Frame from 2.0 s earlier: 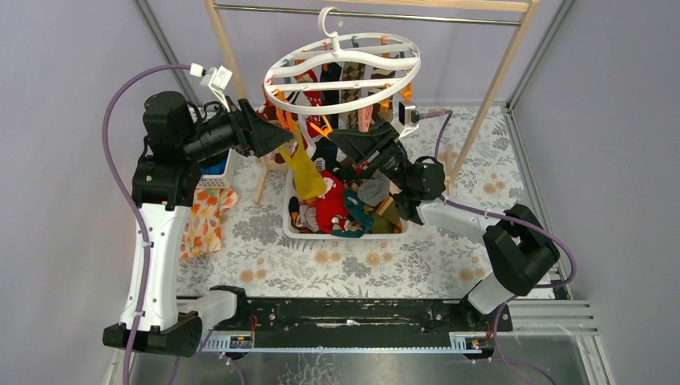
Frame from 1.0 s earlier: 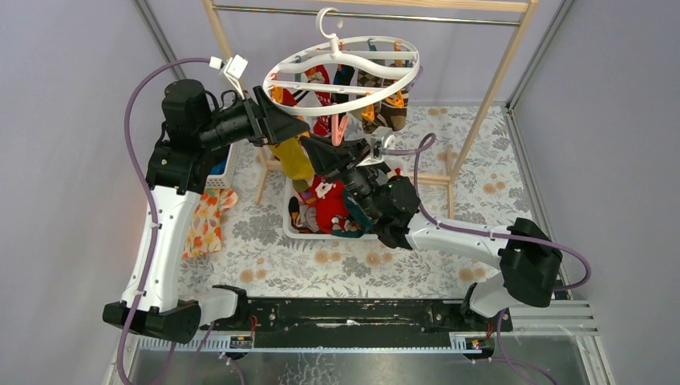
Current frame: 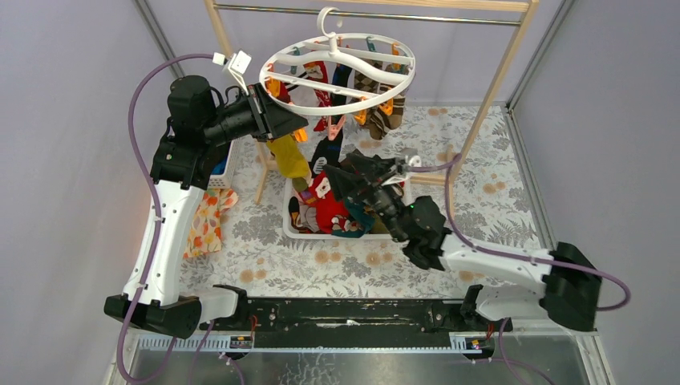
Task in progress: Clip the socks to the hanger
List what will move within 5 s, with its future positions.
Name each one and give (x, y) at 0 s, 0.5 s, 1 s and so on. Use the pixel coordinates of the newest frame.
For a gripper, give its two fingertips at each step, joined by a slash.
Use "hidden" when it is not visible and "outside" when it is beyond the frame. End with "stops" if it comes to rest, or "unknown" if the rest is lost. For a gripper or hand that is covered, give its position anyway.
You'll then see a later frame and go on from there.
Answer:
red Santa sock: (329, 203) (329, 202) (329, 205) (329, 203) (335, 207) (347, 214) (348, 216) (355, 218) (333, 200) (323, 190) (320, 188)
robot's right gripper: (324, 165)/(347, 154) (336, 190)/(356, 185) (316, 177)/(331, 171) (328, 180)/(328, 180) (339, 189)/(339, 189) (356, 192)/(356, 192) (356, 200)/(356, 200) (358, 196)/(358, 196) (329, 178)/(329, 178) (319, 159)/(319, 159) (319, 157)/(319, 157)

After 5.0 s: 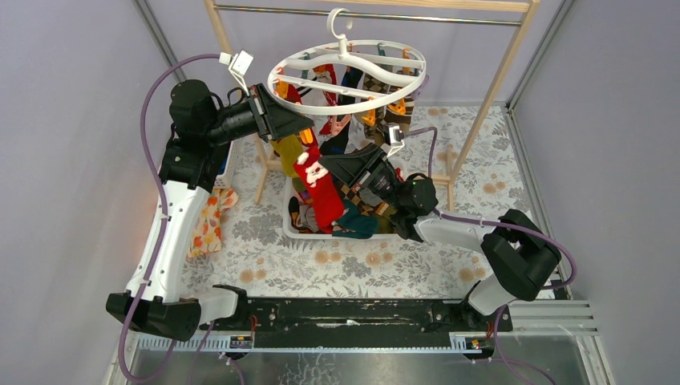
red Santa sock: (320, 188) (317, 185) (317, 185) (317, 185) (318, 183) (317, 182) (315, 179) (310, 173) (311, 172) (315, 172) (311, 167)
robot's left gripper: (312, 121)/(314, 121) (312, 121)/(314, 121) (312, 121)/(314, 121) (312, 121)/(314, 121) (311, 121)/(314, 121) (311, 121)/(314, 121) (311, 121)/(313, 121) (311, 121)/(313, 121) (306, 122)/(316, 124) (304, 138)/(305, 138) (302, 137)/(303, 137)
robot's right gripper: (319, 157)/(319, 157) (316, 150)/(316, 150) (314, 152)/(314, 152) (314, 152)/(314, 152) (317, 150)/(317, 150) (315, 149)/(315, 149) (313, 145)/(313, 145) (310, 141)/(310, 141) (310, 141)/(310, 140) (327, 149)/(326, 140) (354, 144)/(356, 135)

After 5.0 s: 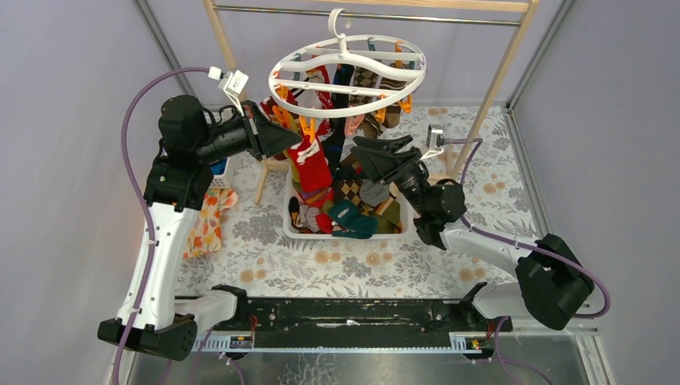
red Santa sock: (311, 167) (310, 169) (314, 168) (308, 159) (298, 147) (296, 143) (292, 148) (298, 157) (304, 150) (306, 163) (314, 155)
mustard yellow sock: (296, 164) (296, 164) (296, 162) (293, 157) (289, 151) (288, 150) (283, 147) (284, 150) (289, 153) (291, 156) (295, 158)
robot's left gripper: (302, 137)/(303, 137) (302, 138)/(302, 138) (299, 137)/(299, 137) (281, 129)/(301, 134) (268, 129)/(292, 138) (295, 130)/(316, 138) (296, 126)/(315, 135) stops
robot's right gripper: (353, 146)/(355, 136) (346, 130)/(346, 120) (341, 128)/(340, 126) (341, 133)/(341, 133) (322, 138)/(323, 138) (310, 143)/(310, 143) (308, 149)/(316, 145) (311, 141)/(330, 130) (309, 138)/(324, 128) (319, 133)/(339, 118) (331, 135)/(344, 115)

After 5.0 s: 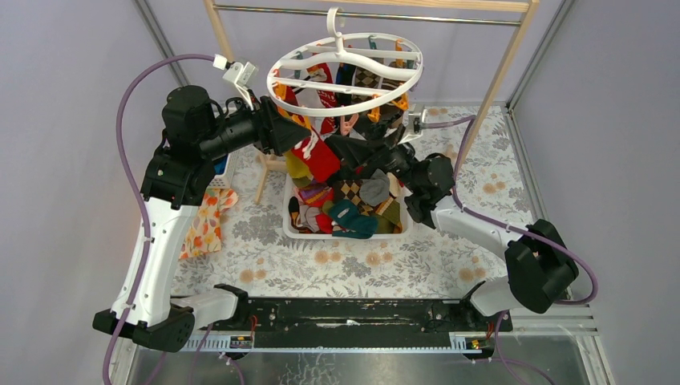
robot's right gripper: (331, 135)/(343, 115) (335, 135)/(338, 124) (337, 131)/(338, 127) (331, 136)/(335, 122) (328, 137)/(331, 125) (330, 135)/(334, 121) (337, 127)/(341, 116) (338, 129)/(344, 113) (339, 126)/(348, 108) (340, 120)/(342, 117) (328, 130)/(332, 122)

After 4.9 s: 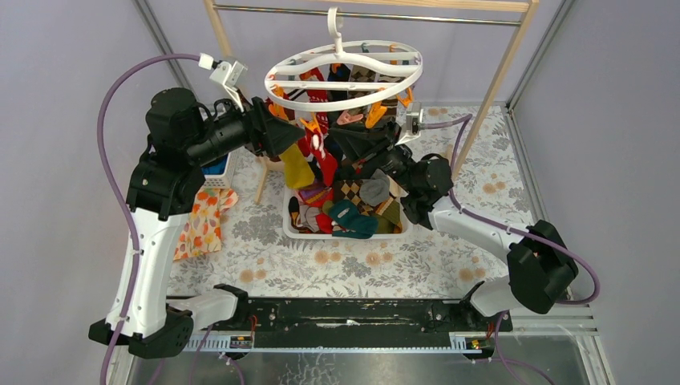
robot's left gripper: (289, 123)/(305, 131) (291, 135)/(309, 143) (295, 147)/(313, 154) (296, 148)/(313, 157) (295, 144)/(313, 155) (294, 142)/(312, 153) (293, 138)/(311, 150) (294, 140)/(313, 153) (295, 142)/(315, 157) stops
robot's right gripper: (329, 129)/(332, 123) (330, 141)/(341, 126) (347, 143)/(361, 129) (341, 136)/(352, 120) (346, 127)/(350, 112) (347, 128)/(350, 113) (350, 124)/(354, 108) (349, 122)/(355, 105) (349, 132)/(357, 114) (348, 125)/(355, 106) (345, 127)/(350, 106)

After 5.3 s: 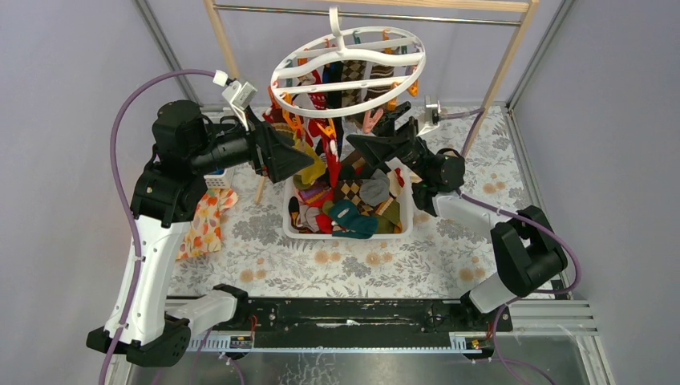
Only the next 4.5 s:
red Santa sock: (331, 157) (336, 157) (338, 156) (331, 157) (326, 157) (326, 157) (327, 157) (331, 154) (309, 160) (305, 159)
mustard yellow sock: (308, 163) (310, 162) (314, 163) (309, 163) (306, 164) (305, 164) (306, 164) (308, 163) (290, 160) (283, 156)
robot's left gripper: (296, 143)/(315, 159) (296, 141)/(314, 158) (295, 140)/(314, 157) (292, 141)/(313, 156) (293, 140)/(313, 155) (293, 140)/(313, 156) (293, 140)/(313, 156) (290, 137)/(311, 153) (298, 125)/(319, 141) (312, 122)/(337, 140)
robot's right gripper: (348, 134)/(352, 112) (351, 135)/(354, 112) (359, 136)/(362, 115) (359, 136)/(361, 120) (361, 139)/(364, 119) (354, 129)/(355, 107) (354, 121)/(354, 118) (346, 124)/(346, 120) (328, 130)/(330, 126) (314, 132)/(316, 128)

